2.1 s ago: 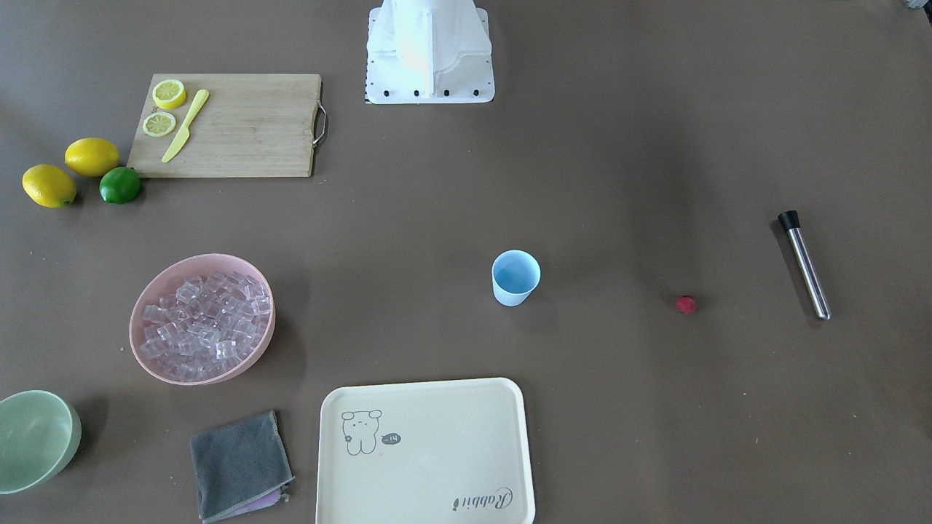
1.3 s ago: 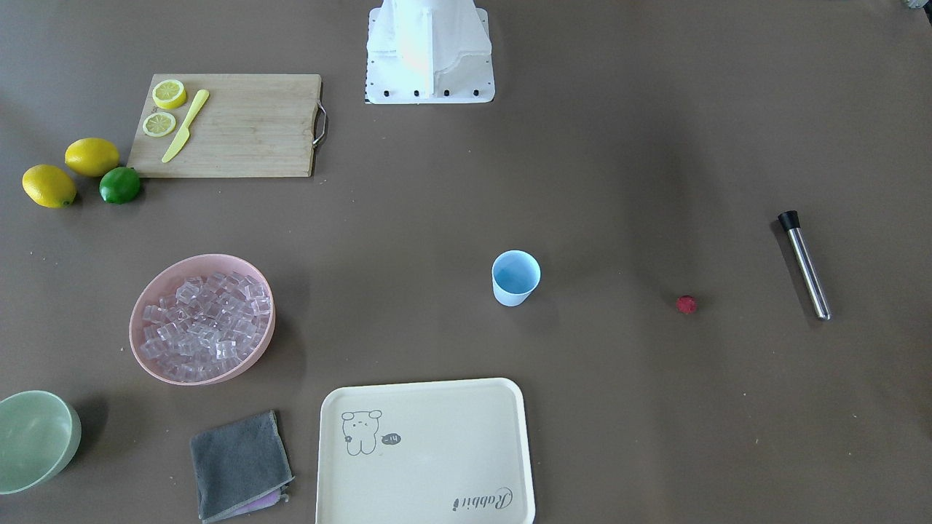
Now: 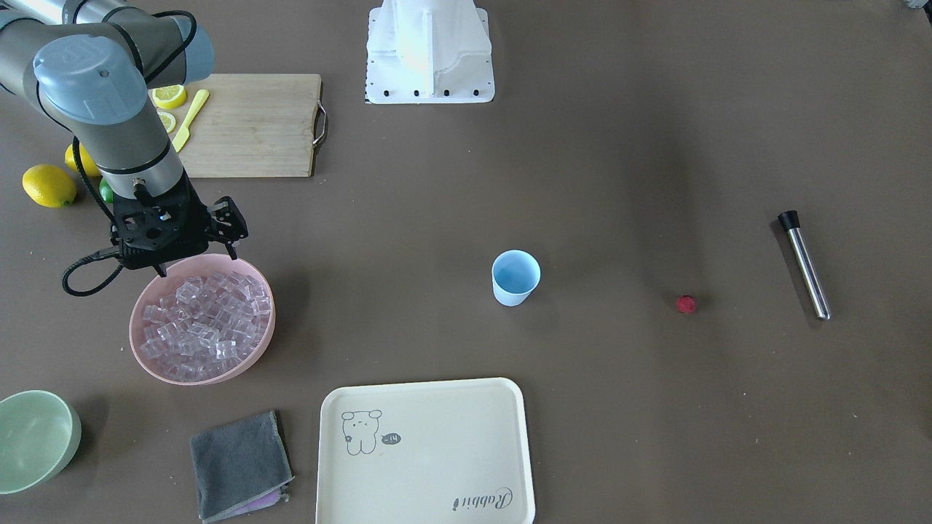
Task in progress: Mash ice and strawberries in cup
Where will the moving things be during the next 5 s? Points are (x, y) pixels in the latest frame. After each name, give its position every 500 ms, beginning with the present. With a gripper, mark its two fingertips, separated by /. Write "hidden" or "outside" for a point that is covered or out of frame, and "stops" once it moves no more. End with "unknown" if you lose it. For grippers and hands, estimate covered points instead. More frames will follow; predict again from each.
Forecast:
clear ice cube: (188, 301) (188, 301) (188, 301) (188, 301) (187, 301) (186, 301) (185, 301) (228, 292) (297, 282) (386, 275) (476, 268)
robot's right gripper: (233, 256)/(168, 272) (213, 271)/(149, 291) (211, 280)/(148, 299) (213, 292)/(165, 305) (202, 296)/(178, 303) (199, 296)/(175, 302) (194, 297)/(173, 302) (212, 293)/(193, 298) (324, 279)/(305, 283) (474, 270)/(457, 272) (516, 275)/(499, 278)

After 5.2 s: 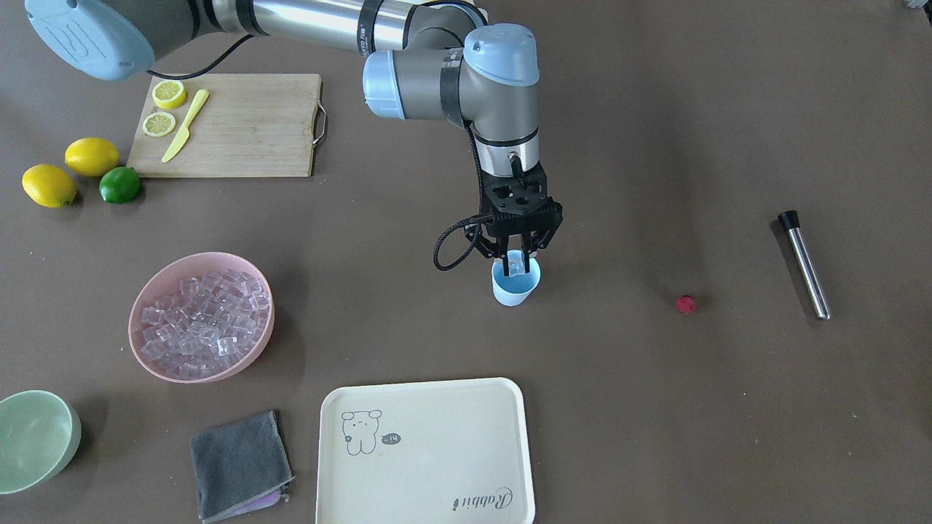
robot's right gripper: (524, 270)/(507, 273) (532, 263)/(506, 268) (529, 256)/(471, 267) (426, 289)/(364, 297) (279, 320)/(214, 324) (226, 323)/(161, 322) (226, 313)/(164, 299) (235, 308)/(168, 306) (234, 315)/(165, 333) (236, 329)/(173, 353) (244, 343)/(194, 362)

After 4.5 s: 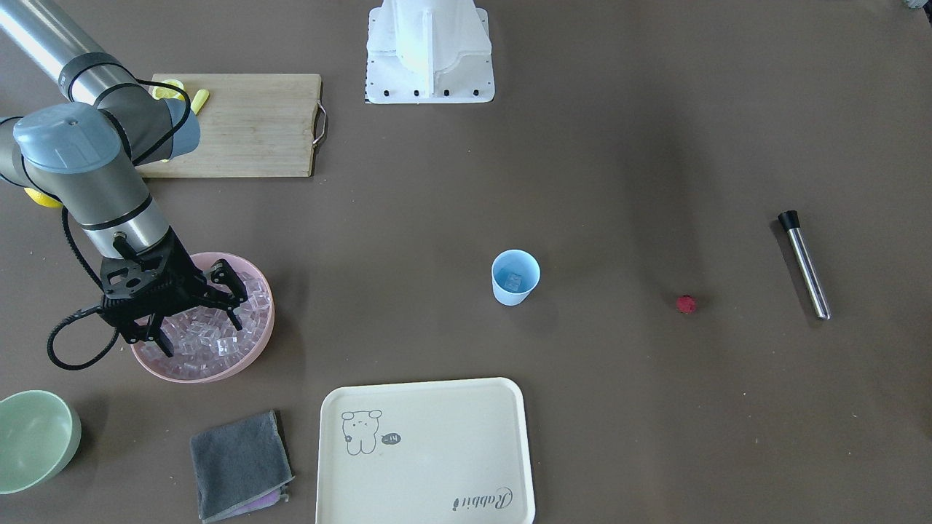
clear ice cube: (224, 345) (224, 345) (224, 345) (224, 345) (224, 345) (224, 344) (285, 325) (379, 296) (473, 267) (519, 257) (520, 263)
robot's right gripper: (237, 329)/(174, 353) (244, 343)/(195, 362) (240, 343)/(197, 357) (244, 339)/(205, 351) (235, 342)/(211, 349) (233, 342)/(218, 346) (236, 325)/(220, 330) (364, 280)/(348, 283) (506, 252)/(490, 253) (529, 258)/(514, 260) (533, 256)/(509, 259)

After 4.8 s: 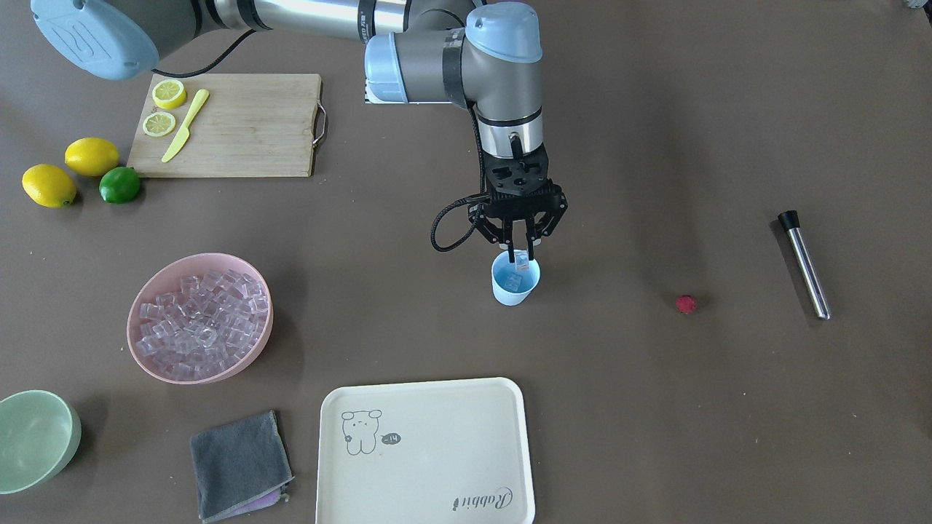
clear ice cube: (521, 261) (518, 267) (514, 273) (510, 279) stops
robot's right gripper: (528, 258)/(514, 260) (548, 247)/(495, 255) (457, 276)/(395, 287) (301, 314)/(228, 313) (217, 336)/(146, 328) (200, 330)/(129, 347) (213, 325)/(145, 358) (208, 343)/(151, 377) (194, 347)/(157, 371) (219, 330)/(187, 354) (227, 327)/(197, 350)

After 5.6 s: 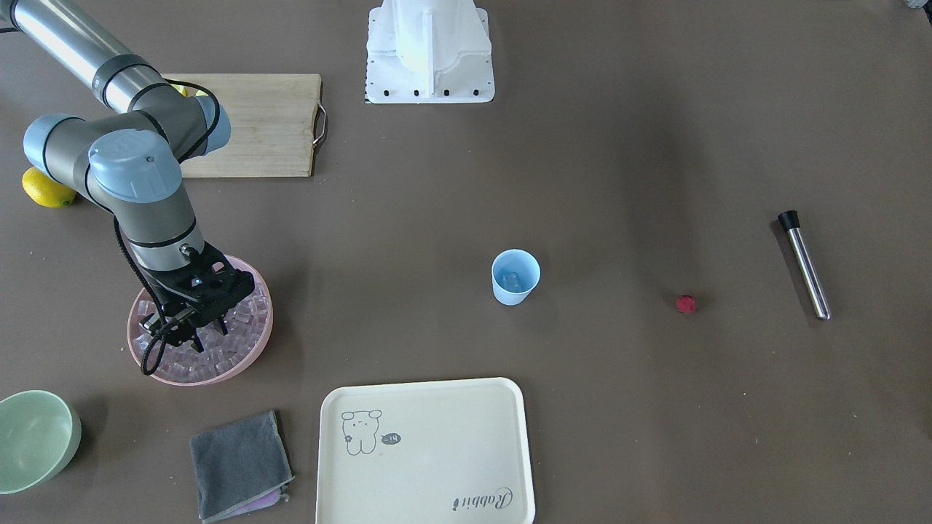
clear ice cube: (210, 338) (272, 307) (335, 276) (413, 250) (508, 231) (523, 241) (514, 258) (516, 270) (518, 279) stops
robot's left gripper: outside outside outside outside outside outside outside outside outside outside (899, 237)/(846, 236)
robot's right gripper: (222, 333)/(200, 349) (212, 327)/(196, 338) (280, 295)/(262, 304) (470, 232)/(452, 237) (539, 224)/(522, 227) (530, 251)/(514, 254) (523, 264)/(507, 266) (544, 256)/(499, 263) (470, 285)/(413, 303) (238, 319)/(170, 347) outside

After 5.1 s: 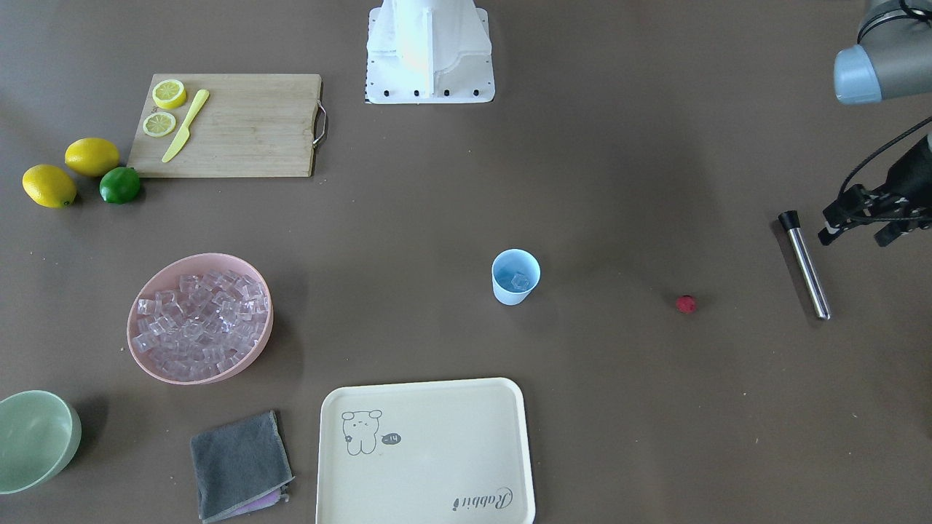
robot's left gripper: (880, 244)/(826, 242) (778, 272)/(725, 269) (740, 280)/(688, 276) (714, 304)/(663, 297) (715, 314)/(668, 309) (716, 318)/(669, 312) (710, 317)/(672, 313) (704, 315)/(670, 311) (684, 311)/(664, 308) (672, 314)/(654, 311) (588, 300)/(568, 299)

